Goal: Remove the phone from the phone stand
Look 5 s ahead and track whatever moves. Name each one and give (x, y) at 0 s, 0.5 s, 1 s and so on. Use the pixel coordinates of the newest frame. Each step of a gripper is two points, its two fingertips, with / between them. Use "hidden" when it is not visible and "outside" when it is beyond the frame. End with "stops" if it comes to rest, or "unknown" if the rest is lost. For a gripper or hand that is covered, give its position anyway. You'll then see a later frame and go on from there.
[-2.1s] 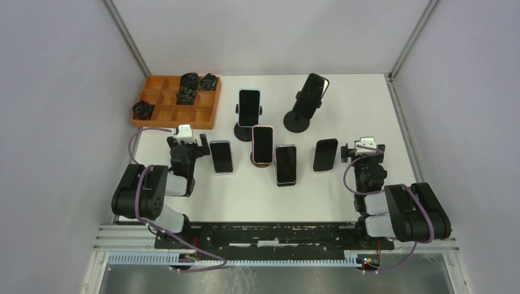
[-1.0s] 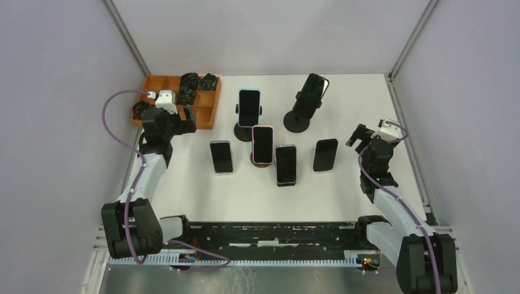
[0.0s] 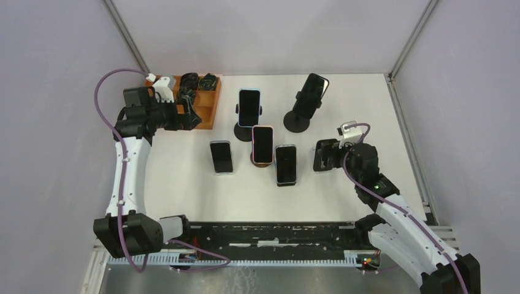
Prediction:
black phone: (325, 154) (325, 154) (324, 155) (321, 138) (349, 119) (355, 128) (354, 133) (353, 137) stops
robot's right gripper: (318, 151)/(340, 144) (312, 153)/(334, 145) (312, 152)/(331, 146) (311, 135)/(331, 130) (346, 108)/(368, 109) (349, 130)/(368, 131) (348, 129)/(363, 128) (342, 119)/(361, 118) (334, 118)/(359, 119) (298, 156)/(321, 148) (275, 161)/(298, 152)

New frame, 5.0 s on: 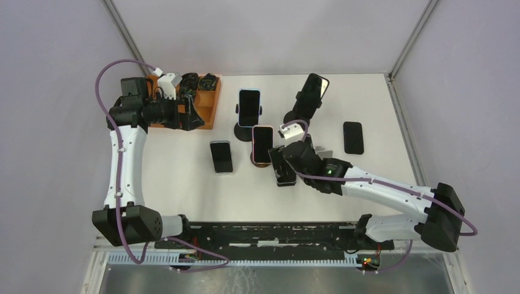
black phone: (353, 137) (353, 137) (353, 137) (353, 137) (353, 137) (353, 137) (353, 137) (353, 137) (350, 137) (341, 136) (336, 136)
black phone with light rim: (286, 164) (286, 164) (286, 164) (305, 150) (328, 132) (356, 130) (368, 139) (379, 132) (371, 135) (362, 134) (357, 134)
robot's right gripper: (275, 162)/(298, 153) (272, 161)/(295, 153) (273, 157)/(295, 151) (275, 152)/(296, 145) (293, 121)/(316, 118) (357, 116)/(380, 121) (361, 128)/(382, 133) (376, 124)/(396, 127) (364, 128)/(383, 129) (350, 127)/(368, 131) (346, 126)/(364, 129)

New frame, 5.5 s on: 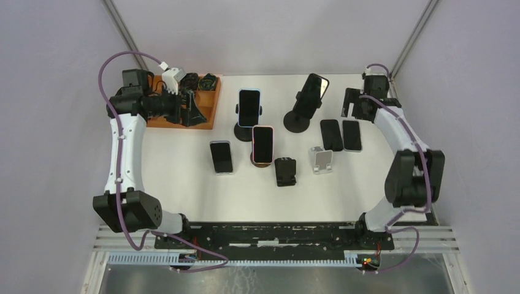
robot's right gripper: (346, 114)/(368, 117) (304, 145)/(328, 139) (257, 159)/(280, 149) (256, 141)/(280, 135) (256, 138)/(279, 133) (249, 139)/(271, 134) (245, 136)/(269, 133) (251, 137)/(274, 135) (258, 130)/(265, 129) (260, 139)/(279, 135) (262, 138)/(279, 134)

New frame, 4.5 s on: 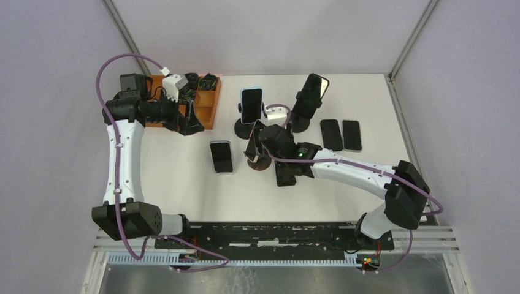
phone in pink case: (255, 141) (255, 141) (255, 141) (256, 138) (269, 132) (336, 118) (354, 124) (371, 128) stops
robot's right gripper: (260, 140)/(280, 136) (261, 138)/(279, 134) (257, 139)/(267, 137) (257, 136)/(259, 135) (267, 132)/(270, 131) (352, 118)/(356, 118) (372, 142)/(375, 143) (374, 124)/(377, 125) (370, 120)/(373, 120) stops

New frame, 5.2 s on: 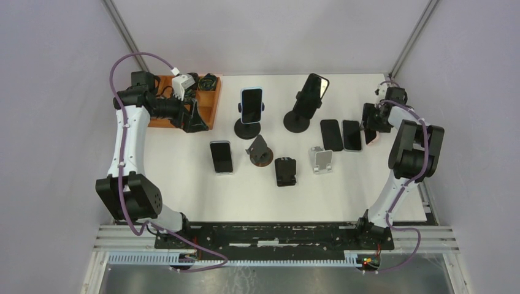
phone with grey rim: (221, 157) (221, 157) (221, 157) (221, 157) (221, 157) (221, 157) (221, 157) (220, 158) (219, 159) (290, 145) (343, 145)
robot's left gripper: (196, 120)/(208, 128) (196, 120)/(208, 128) (196, 121)/(208, 129) (194, 124)/(207, 133) (179, 126)/(193, 132) (174, 131)/(188, 136) (176, 139)/(190, 144) (177, 141)/(190, 147) (180, 145)/(192, 150) (190, 143)/(201, 153) (196, 137)/(205, 147)
robot's right gripper: (361, 128)/(376, 131) (362, 130)/(382, 133) (365, 130)/(386, 133) (349, 118)/(371, 120) (293, 128)/(312, 118) (223, 154)/(234, 135) (219, 154)/(229, 135) (218, 155)/(223, 145) (217, 152)/(218, 150) (259, 124)/(260, 122) (355, 139)/(358, 139)

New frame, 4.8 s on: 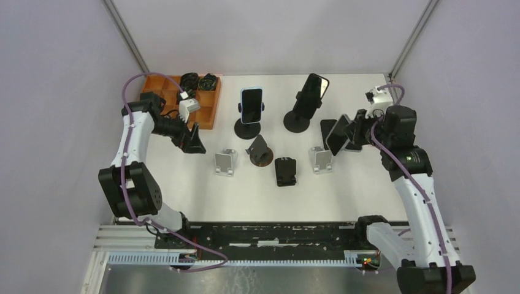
phone with grey rim: (339, 135) (349, 161) (346, 158) (344, 160) (343, 167) (343, 169) (345, 171) (342, 170) (336, 169) stops
robot's right gripper: (343, 128)/(346, 128) (353, 153)/(356, 153) (349, 143)/(352, 144) (342, 165)/(344, 165) (339, 171)/(340, 171) (334, 174)/(350, 177) (344, 167)/(360, 170) (335, 169)/(351, 172) (328, 169)/(344, 172) (333, 135)/(355, 138) (312, 95)/(329, 96)

